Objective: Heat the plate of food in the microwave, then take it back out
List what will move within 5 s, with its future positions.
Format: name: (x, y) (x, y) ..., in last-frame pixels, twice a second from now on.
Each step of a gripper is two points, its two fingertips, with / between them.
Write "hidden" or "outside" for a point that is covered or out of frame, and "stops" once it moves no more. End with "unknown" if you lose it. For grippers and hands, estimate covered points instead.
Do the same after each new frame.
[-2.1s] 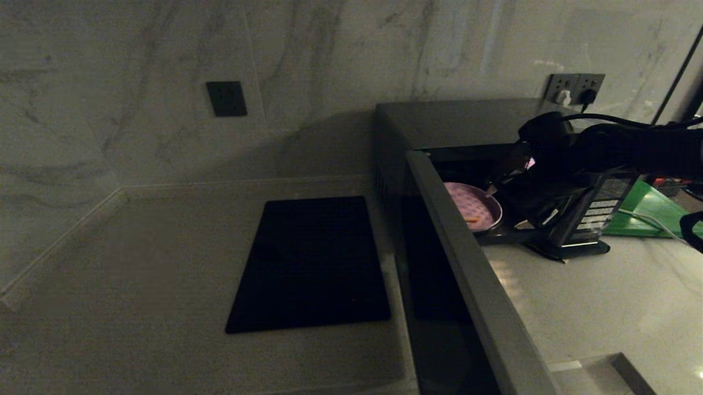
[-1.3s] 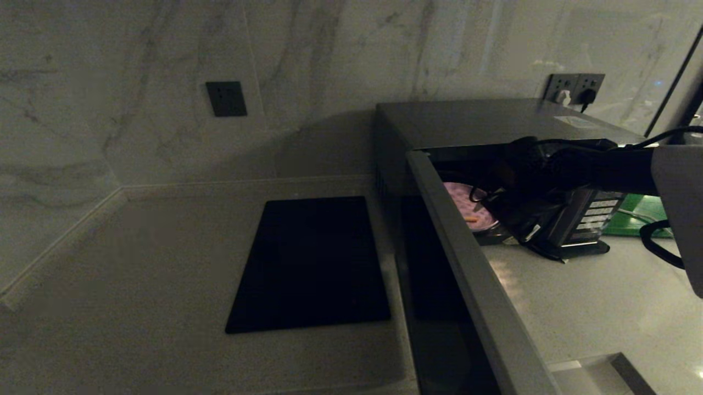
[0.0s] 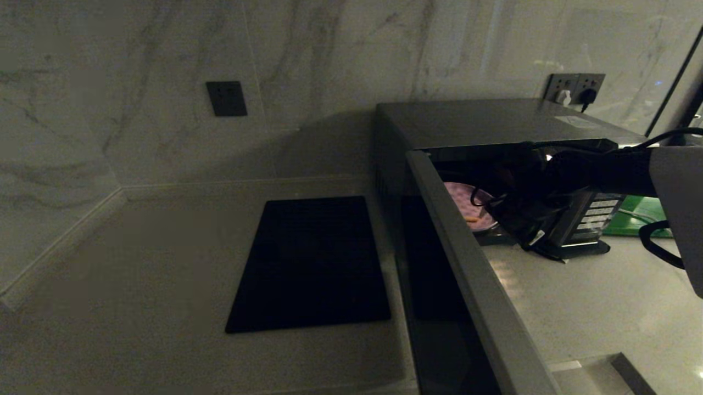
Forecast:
robot's right gripper: (478, 212)/(506, 242) (478, 216)/(506, 247) (478, 220)/(507, 251) (485, 220)/(515, 251) (487, 221)/(517, 252) (490, 221)/(521, 253) (486, 213)/(515, 244) (482, 213)/(509, 244) (487, 221)/(504, 241) (494, 229)/(495, 230) (496, 228)/(497, 229)

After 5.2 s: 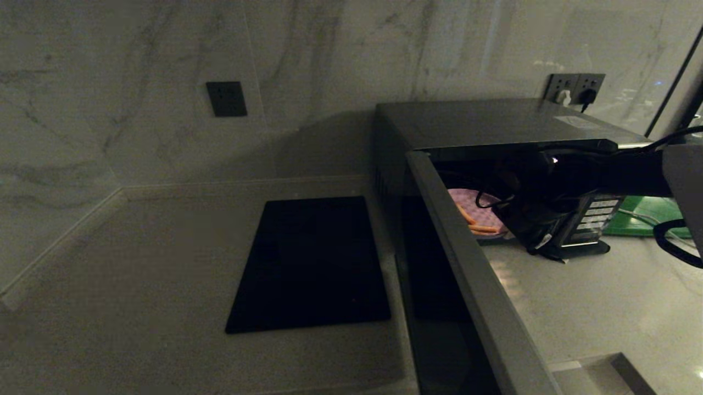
purple plate of food: (473, 214) (521, 227) (568, 241) (611, 257) (654, 275) (693, 291) (696, 294) stops
robot's right gripper: (500, 230)/(501, 231) (515, 230)/(516, 231) (594, 250)/(595, 251) outside outside outside outside outside outside outside (697, 172)/outside

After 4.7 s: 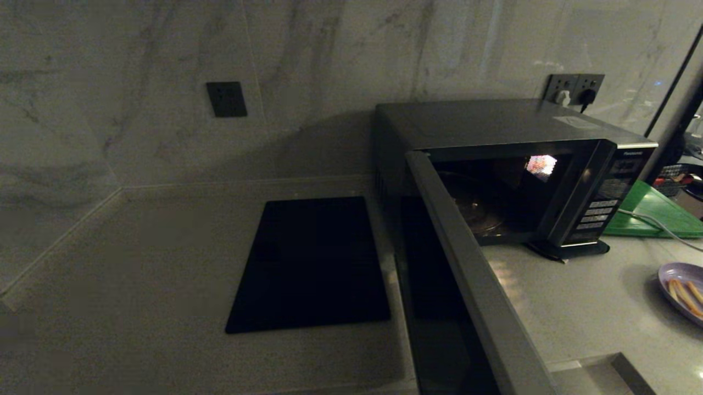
black microwave door with silver trim: (459, 298) (459, 298) (459, 298) (459, 298) (459, 298) (459, 298) (471, 299) (495, 300) (521, 294) (534, 279) (540, 257)
robot's right gripper: outside outside outside (607, 186)/(608, 187) (461, 212)/(463, 213) (409, 271)/(411, 272) (432, 292)/(434, 292) (454, 284)/(456, 284) (484, 254)/(486, 255) (515, 233)/(516, 234) (541, 219)/(543, 220)

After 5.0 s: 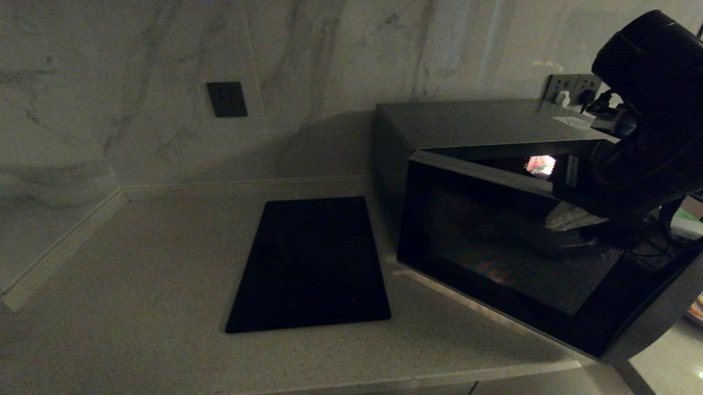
black microwave door with silver trim: (540, 257) (534, 232) (526, 220) (517, 210) (512, 207) stops
robot's right gripper: (541, 219)/(543, 220) (552, 202)/(554, 203) (557, 185)/(558, 186) (546, 173)/(547, 173) (536, 164)/(537, 164) (532, 161)/(533, 162) (557, 166)/(559, 166) outside outside outside outside

